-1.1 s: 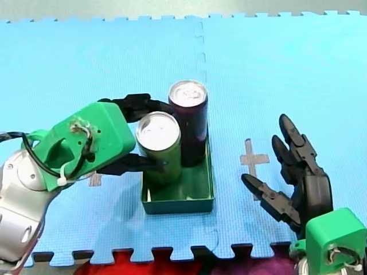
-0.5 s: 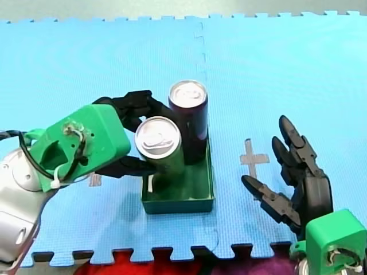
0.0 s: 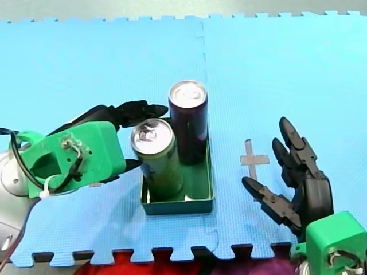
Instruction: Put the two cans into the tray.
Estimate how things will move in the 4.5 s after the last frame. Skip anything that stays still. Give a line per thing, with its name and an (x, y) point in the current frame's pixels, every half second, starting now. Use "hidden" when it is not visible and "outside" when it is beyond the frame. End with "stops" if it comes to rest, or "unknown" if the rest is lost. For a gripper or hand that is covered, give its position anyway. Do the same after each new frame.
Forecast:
robot's left hand: (146, 144) (144, 133) (144, 131) (128, 120) (114, 118) (81, 116) (80, 118) (101, 130) (99, 127) (93, 128)
robot's right hand: (256, 154) (258, 155) (258, 155) (258, 156) (260, 157) (267, 154) (279, 134) (277, 134) (276, 134) (276, 140)

